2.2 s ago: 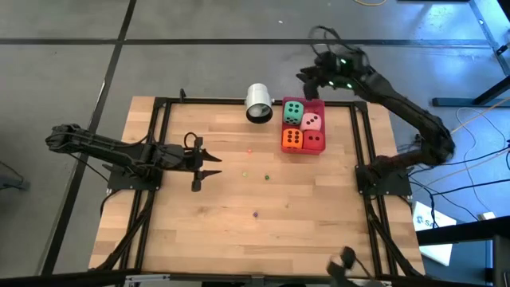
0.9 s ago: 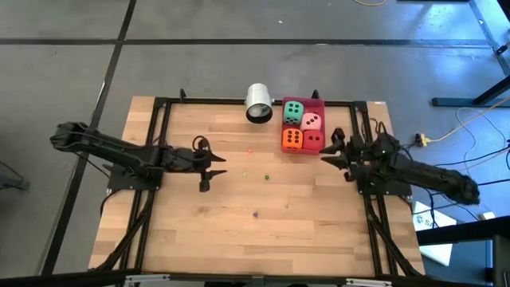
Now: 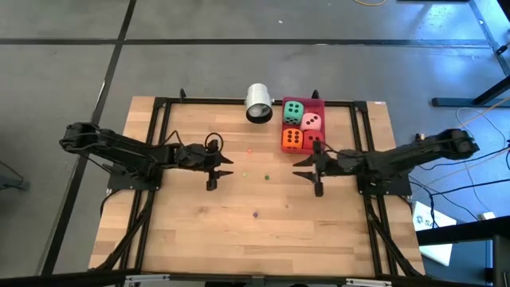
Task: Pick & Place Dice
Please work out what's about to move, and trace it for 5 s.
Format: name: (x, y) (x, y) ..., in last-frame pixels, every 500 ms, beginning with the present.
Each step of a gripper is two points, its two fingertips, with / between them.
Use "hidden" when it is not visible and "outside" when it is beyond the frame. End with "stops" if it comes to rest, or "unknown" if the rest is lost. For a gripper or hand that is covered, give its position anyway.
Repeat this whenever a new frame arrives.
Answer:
tiny yellow-green die: (245, 174) (245, 174) (245, 174) (245, 174) (245, 174) (245, 174) (245, 174) (245, 173) (244, 170) (241, 166) (238, 163)
robot's left gripper: (233, 162)/(233, 171) (237, 168)/(237, 176) (242, 170)/(241, 179) (245, 171)/(244, 179) (245, 172)/(244, 179) (245, 173)/(244, 178) (245, 175)/(244, 177) (246, 174)/(245, 176) (244, 169)/(243, 171) (239, 162)/(239, 164) (238, 163)/(238, 164)
robot's right gripper: (293, 172)/(293, 166) (277, 179)/(277, 172) (267, 181)/(267, 174) (267, 181)/(267, 174) (267, 181)/(267, 174) (267, 181)/(268, 174) (267, 181)/(268, 174) (267, 181)/(268, 174) (266, 181)/(266, 175) (261, 169)/(261, 163) (249, 167)/(247, 163)

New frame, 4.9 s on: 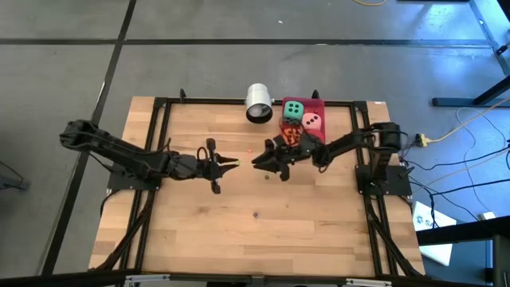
robot's right gripper: (254, 166)/(252, 161) (243, 168)/(239, 162) (238, 163)/(235, 157) (237, 164)/(234, 157) (234, 163)/(232, 157) stops

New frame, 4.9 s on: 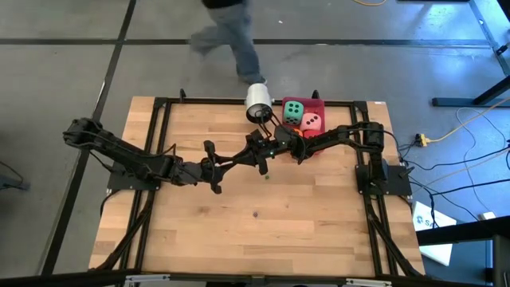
tiny yellow-green die: (233, 159) (233, 159) (234, 158) (241, 150) (260, 137) (282, 136) (297, 135) (304, 128) hidden hidden hidden
robot's left gripper: (235, 158)/(236, 162) (235, 156)/(235, 162) (234, 158)/(235, 168) (228, 159)/(229, 169) (224, 157)/(226, 167) (216, 155)/(218, 165) (216, 145)/(217, 155) (214, 140)/(215, 148) stops
robot's right gripper: (233, 162)/(232, 160) (234, 162)/(233, 160) (235, 160)/(234, 159) (240, 152)/(239, 150) (259, 137)/(259, 134) (284, 137)/(285, 134) (298, 137)/(299, 134) (303, 128)/(304, 125) (311, 109)/(312, 108) (308, 100)/(310, 99) (308, 103)/(310, 101)

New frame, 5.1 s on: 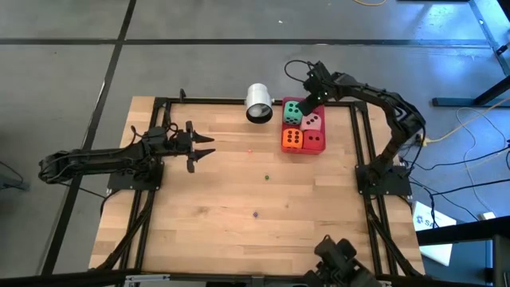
robot's right gripper: (309, 103)/(311, 102) (310, 106)/(312, 105) (310, 109)/(312, 108) (309, 110)/(312, 108) (307, 110)/(313, 107) (306, 107)/(312, 103) (305, 98)/(311, 93) (307, 104)/(310, 98) (305, 133)/(304, 124) (284, 157)/(283, 148) (285, 162)/(285, 151)

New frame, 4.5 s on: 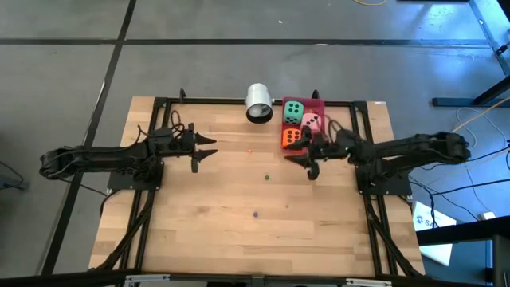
robot's left gripper: (216, 141)/(217, 149) (222, 146)/(223, 153) (231, 146)/(232, 153) (238, 146)/(239, 154) (246, 148)/(246, 156) (251, 148)/(251, 156) (249, 146)/(250, 154) (249, 145)/(250, 153) (249, 148)/(250, 152) stops
robot's right gripper: (284, 157)/(283, 148) (285, 162)/(285, 151) (308, 165)/(306, 155) (302, 158)/(302, 149) (299, 161)/(300, 152) stops

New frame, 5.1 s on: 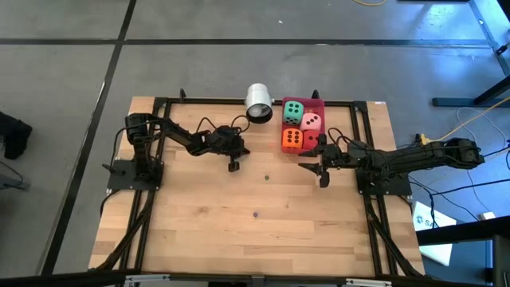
robot's left gripper: (250, 152)/(250, 152) (256, 149)/(256, 152) (268, 144)/(267, 153) (277, 144)/(277, 153) (277, 141)/(277, 150) (279, 133)/(279, 142) (280, 145)/(279, 153) (263, 166)/(262, 168) (244, 169)/(244, 170) (236, 170)/(235, 172) (235, 171)/(235, 172)
robot's right gripper: (298, 164)/(298, 155) (298, 162)/(298, 153) (298, 162)/(298, 153) (298, 162)/(298, 154) (298, 163)/(298, 154) (298, 163)/(298, 154) (298, 163)/(298, 154) (291, 157)/(293, 149) (282, 136)/(283, 129) (271, 126)/(271, 125) (275, 130)/(275, 130)

